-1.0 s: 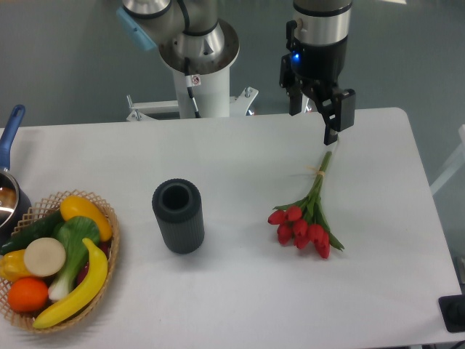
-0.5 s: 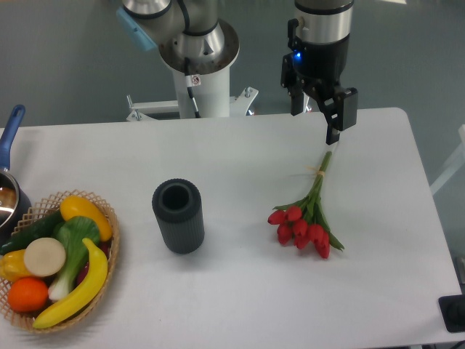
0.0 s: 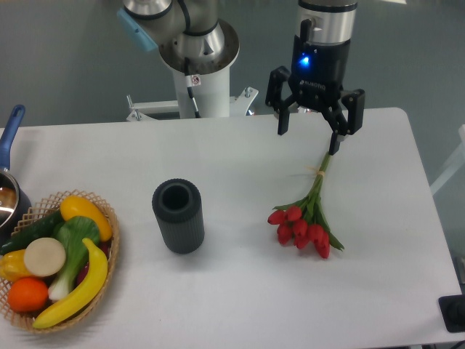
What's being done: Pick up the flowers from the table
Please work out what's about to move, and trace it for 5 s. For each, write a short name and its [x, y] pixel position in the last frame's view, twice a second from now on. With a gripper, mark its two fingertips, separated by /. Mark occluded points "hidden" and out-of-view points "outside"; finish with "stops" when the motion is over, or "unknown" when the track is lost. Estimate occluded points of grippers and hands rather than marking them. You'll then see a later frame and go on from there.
gripper: [332, 148]/[287, 128] [344, 159]/[293, 147] [366, 154]/[317, 151] [351, 171]/[309, 162] [350, 177]/[314, 159] [337, 190]/[304, 171] [330, 200]/[298, 181] [330, 205]/[298, 186] [326, 209]/[294, 191] [326, 210]/[295, 191] [319, 208]/[299, 197]

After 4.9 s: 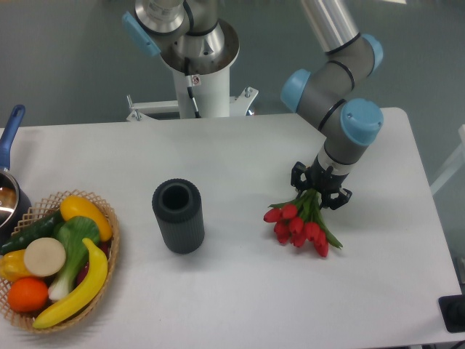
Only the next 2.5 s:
red tulip bouquet: [306, 212] [309, 211] [312, 204] [315, 188] [310, 168] [298, 146]
gripper: [319, 208]/[299, 196] [320, 207]/[306, 199] [320, 204]/[307, 196] [326, 179]/[309, 173] [319, 169]/[296, 163] [292, 162]/[268, 151]

